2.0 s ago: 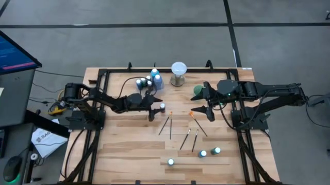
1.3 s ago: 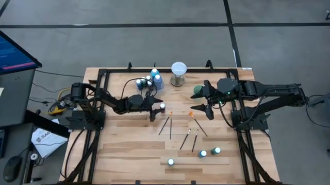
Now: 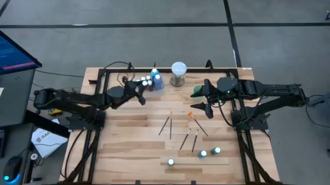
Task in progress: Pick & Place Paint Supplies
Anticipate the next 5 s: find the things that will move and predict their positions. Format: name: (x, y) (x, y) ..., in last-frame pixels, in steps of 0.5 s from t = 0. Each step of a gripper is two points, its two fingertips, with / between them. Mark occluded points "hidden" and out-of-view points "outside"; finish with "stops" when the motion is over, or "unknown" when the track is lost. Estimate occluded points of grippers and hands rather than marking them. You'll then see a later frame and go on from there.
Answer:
robot's left gripper: (145, 81)/(148, 84) (138, 80)/(141, 83) (144, 81)/(147, 84) (146, 81)/(149, 84) (147, 82)/(150, 85) (146, 82)/(149, 84) (146, 81)/(150, 85) (142, 76)/(147, 83) (139, 79)/(144, 87) stops
robot's right gripper: (191, 106)/(191, 97) (191, 105)/(191, 96) (191, 105)/(191, 96) (191, 105)/(191, 96) (191, 105)/(191, 96) (191, 105)/(191, 96) (193, 106)/(194, 98) (216, 125)/(219, 117) (228, 145)/(230, 137) (222, 153)/(224, 144) (217, 155)/(218, 146)

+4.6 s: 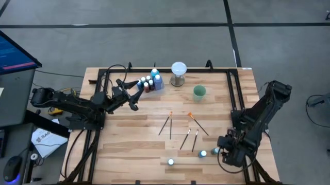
green paint bottle: (216, 151) hidden hidden hidden (192, 113) hidden hidden hidden (164, 108) stops
robot's left gripper: (139, 81)/(144, 89) (139, 81)/(144, 88) (139, 81)/(144, 88) (139, 81)/(144, 88) (138, 80)/(143, 87) (138, 80)/(143, 87) (138, 80)/(143, 87) (138, 80)/(143, 86) (145, 89)/(148, 97) (161, 97)/(163, 105) (165, 102)/(167, 110)
robot's right gripper: (221, 153)/(223, 144) (215, 154)/(217, 145) (212, 154)/(213, 146) (213, 146)/(213, 141) (195, 119)/(196, 114) (171, 106)/(172, 101) (162, 110)/(162, 106) (162, 112)/(162, 106) (171, 107)/(171, 97) (186, 106)/(186, 95) (189, 113)/(188, 102)

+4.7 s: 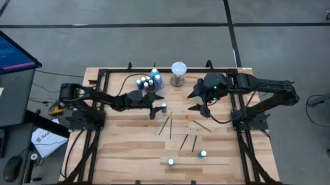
green paint bottle: (164, 108) (164, 108) (158, 100) (152, 92) (142, 102) (137, 112) (137, 114) (138, 115) (140, 115) (142, 116) (149, 110)
robot's left gripper: (165, 99)/(166, 107) (165, 102)/(167, 110) (166, 104)/(166, 108) (163, 94)/(164, 98) (144, 84)/(147, 87) (143, 98)/(145, 104) (129, 111)/(132, 118) (132, 113)/(135, 120) (132, 116)/(134, 122) (134, 118)/(136, 121) (146, 115)/(147, 119)
robot's right gripper: (189, 109)/(188, 98) (189, 114)/(188, 103) (189, 114)/(188, 103) (189, 114)/(188, 103) (189, 112)/(188, 101) (191, 112)/(190, 101) (191, 111)/(191, 100) (191, 111)/(190, 100) (191, 111)/(190, 100) (189, 111)/(187, 99) (175, 113)/(173, 101)

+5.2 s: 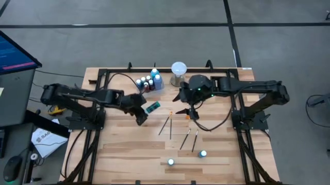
green paint bottle: (153, 107) (155, 110) (155, 111) (154, 112) (154, 112) (156, 108) (156, 97) (154, 91) stops
robot's left gripper: (146, 113)/(147, 116) (147, 115)/(149, 117) (147, 116)/(149, 118) (148, 115)/(149, 118) (148, 115)/(150, 118) (149, 116)/(150, 120) (140, 82)/(141, 91) (149, 83)/(151, 93) (152, 85)/(152, 96) (154, 85)/(154, 96) (154, 88)/(154, 96)
robot's right gripper: (176, 113)/(174, 101) (165, 116)/(161, 105) (161, 116)/(157, 106) (158, 117)/(155, 107) (158, 115)/(156, 109) (158, 112)/(156, 107) (161, 98)/(158, 93) (159, 94)/(156, 88) stops

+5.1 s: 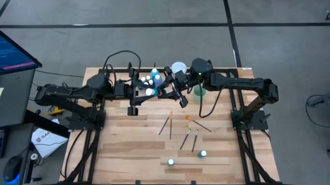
green paint bottle: (153, 92) (153, 91) (146, 89) (139, 87) (134, 85) (135, 86) (138, 88) (139, 89) stops
robot's left gripper: (154, 88)/(154, 96) (154, 88)/(154, 95) (155, 78)/(156, 84) (141, 81)/(143, 85) (132, 81)/(135, 83) (136, 83)/(139, 86) (137, 82)/(139, 85) (141, 82)/(143, 85) (141, 85)/(143, 87) (140, 85)/(143, 89) (139, 82)/(143, 89)
robot's right gripper: (159, 96)/(156, 90) (159, 96)/(156, 89) (175, 85)/(171, 74) (195, 87)/(191, 75) (191, 87)/(187, 75) (185, 88)/(182, 77) (185, 88)/(182, 77) (185, 88)/(182, 77) (185, 88)/(182, 77) (185, 88)/(182, 77) (197, 85)/(195, 75)

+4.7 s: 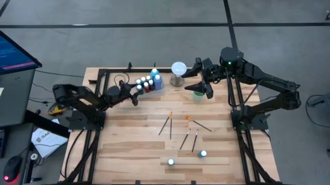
robot's left gripper: (138, 84)/(142, 90) (138, 82)/(141, 89) (164, 103)/(164, 113) (192, 120)/(189, 130) (205, 133)/(200, 142) (207, 147)/(203, 156) (206, 148)/(203, 157) (206, 149)/(202, 159) (206, 150)/(202, 159) (206, 151)/(203, 158) (205, 152)/(203, 156)
robot's right gripper: (185, 88)/(182, 77) (216, 80)/(214, 68) (242, 79)/(241, 67) (239, 87)/(238, 76) (239, 93)/(238, 82) (239, 95)/(238, 85) stops

